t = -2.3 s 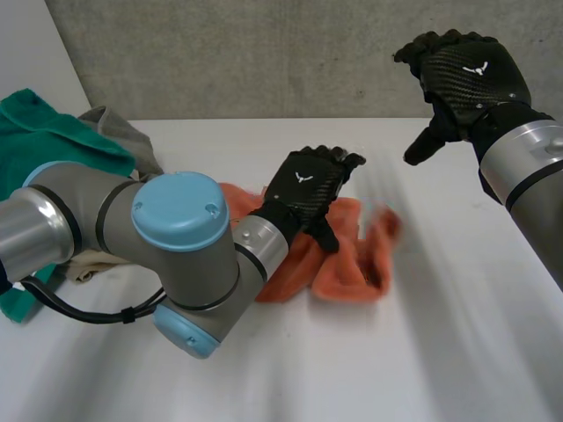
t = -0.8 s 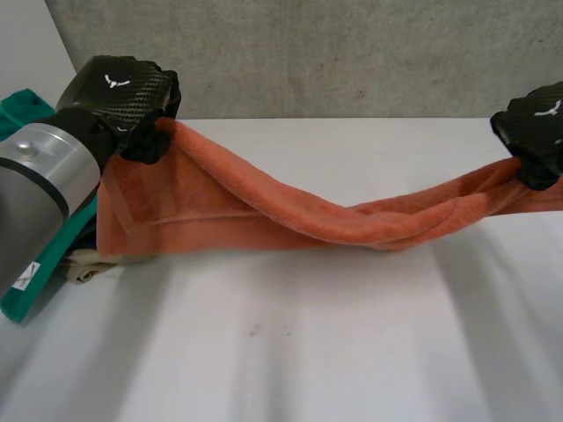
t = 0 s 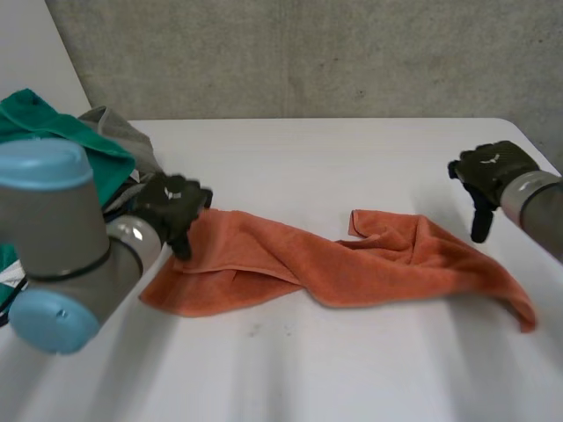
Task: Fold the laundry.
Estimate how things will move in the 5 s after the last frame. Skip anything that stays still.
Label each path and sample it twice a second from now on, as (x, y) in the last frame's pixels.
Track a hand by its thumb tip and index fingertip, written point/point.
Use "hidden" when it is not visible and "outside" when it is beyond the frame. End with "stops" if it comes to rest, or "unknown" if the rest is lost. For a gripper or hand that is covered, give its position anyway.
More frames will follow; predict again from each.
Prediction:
orange towel: (339, 264) (342, 267) (346, 271) (349, 272) (350, 272) (346, 268) (339, 263) (333, 259) (326, 256) (335, 261) (337, 260)
left robot hand: (185, 257)/(208, 200) (194, 253)/(216, 207) (204, 249)/(223, 214) (210, 246)/(228, 216) (215, 245)/(231, 215) (212, 215)/(226, 186) (187, 192)/(197, 168) (174, 180)/(183, 157) (170, 174)/(179, 152) (168, 203)/(179, 180) (178, 193)/(189, 170)
right robot hand: (479, 239)/(452, 173) (498, 273)/(466, 208) (517, 307)/(481, 244) (524, 326)/(485, 261) (522, 334)/(484, 266) (532, 331)/(494, 265) (549, 277)/(526, 238) (531, 275)/(512, 245) (490, 307)/(467, 276) (511, 279)/(489, 254) (510, 276)/(484, 233)

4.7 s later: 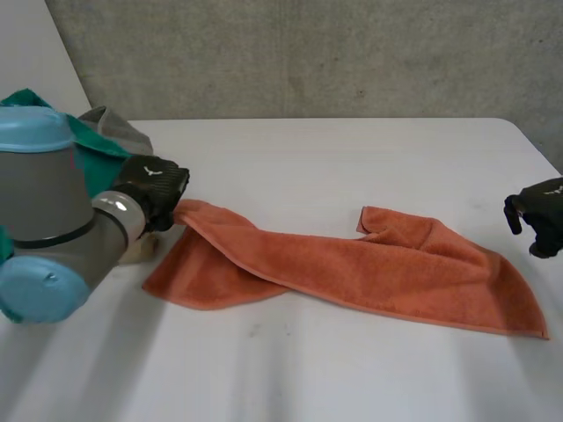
orange towel: (343, 265) (333, 257) (327, 251) (337, 247) (326, 57) (339, 190) (346, 264) (347, 44) (330, 174) (351, 277) (357, 263)
left robot hand: (167, 223)/(179, 200) (186, 172)/(195, 149) (170, 182)/(178, 158) (174, 192)/(186, 168) outside (189, 222)/(201, 192) (141, 306)/(169, 273) outside (179, 204)/(190, 174) (135, 356)/(166, 322) (182, 263)/(198, 237)
right robot hand: (537, 251)/(515, 230) (492, 293)/(464, 236) (487, 328)/(461, 284) (522, 237)/(503, 209) outside (480, 225)/(464, 195) (547, 299)/(522, 274) outside (481, 203)/(464, 174) (560, 323)/(534, 298) (555, 281)/(524, 249)

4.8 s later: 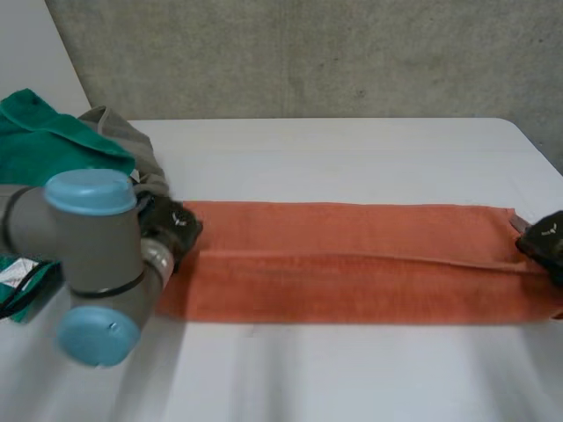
orange towel: (356, 263) (358, 263) (341, 108) (335, 118) (344, 233) (357, 254) (350, 238) (347, 236) (343, 239) (338, 241) (338, 243)
left robot hand: (179, 266)/(196, 239) (185, 260)/(201, 235) outside (182, 217)/(193, 190) (166, 273)/(184, 243) (177, 250)/(194, 222) (213, 184)/(228, 151) (206, 212)/(225, 149) (197, 221)/(218, 147) (190, 221)/(213, 143) (200, 221)/(224, 140)
right robot hand: (556, 281)/(523, 251) (554, 279)/(525, 246) outside (504, 206)/(488, 176) (534, 257)/(521, 227) (555, 260)/(536, 229) (525, 210)/(507, 156) (519, 264)/(496, 205) (432, 268)/(410, 216) (322, 254)/(304, 210) (312, 245)/(295, 207)

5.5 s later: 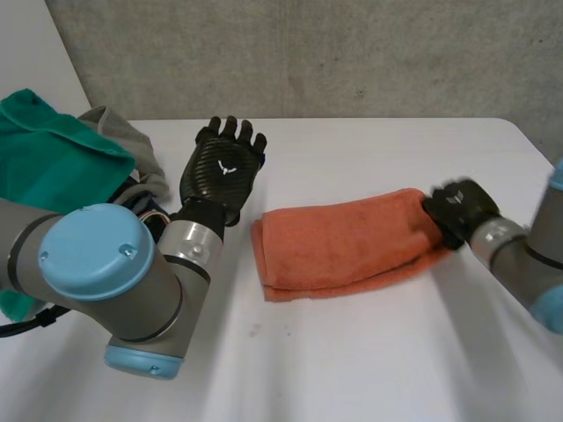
orange towel: (348, 245) (308, 251) (309, 250) (309, 250) (313, 248) (333, 240) (371, 224) (437, 194) (515, 181) (544, 193) (544, 193)
left robot hand: (232, 221)/(261, 138) (199, 202)/(216, 115) (272, 273)/(288, 200) (281, 267)/(324, 192) (288, 261)/(352, 185) (286, 258)/(350, 182) (285, 258)/(349, 182) (286, 262)/(350, 186) (286, 272)/(347, 198) (289, 270)/(351, 195) (282, 244)/(342, 161)
right robot hand: (451, 244)/(428, 209) (296, 265)/(259, 193) (348, 266)/(328, 202) (344, 285)/(326, 218) (346, 294)/(330, 227) (371, 262)/(359, 204) (414, 226)/(407, 180) (482, 184)/(482, 153) outside outside outside

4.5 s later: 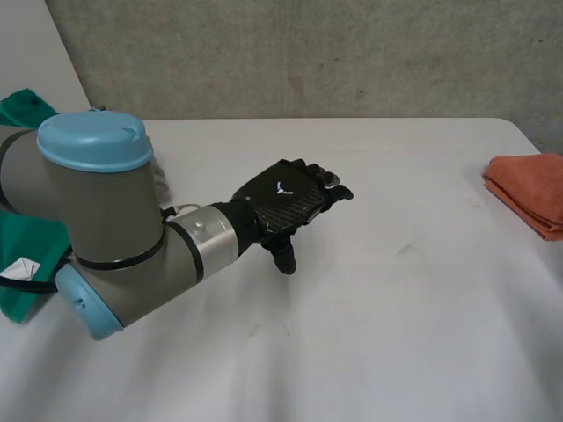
green towel: (42, 192) (42, 192) (61, 146) (79, 101) (255, 235) (325, 288) (322, 289) (311, 279) (302, 265) (315, 236) (341, 155)
left robot hand: (289, 270)/(351, 195) (282, 244)/(342, 161) (182, 168)/(214, 99) (81, 92)/(86, 37) (203, 205)/(229, 127) (289, 292)/(328, 207) (379, 339)/(412, 289) (341, 280)/(369, 242) (238, 197)/(266, 149) (229, 165)/(249, 126) (232, 137)/(252, 99)
right robot hand: outside outside outside (414, 277)/(371, 210) (442, 270)/(415, 199) (475, 270)/(442, 200) (494, 277)/(459, 208) (441, 290)/(415, 225) (375, 277)/(359, 230) (398, 189)/(383, 156) (424, 139)/(409, 102)

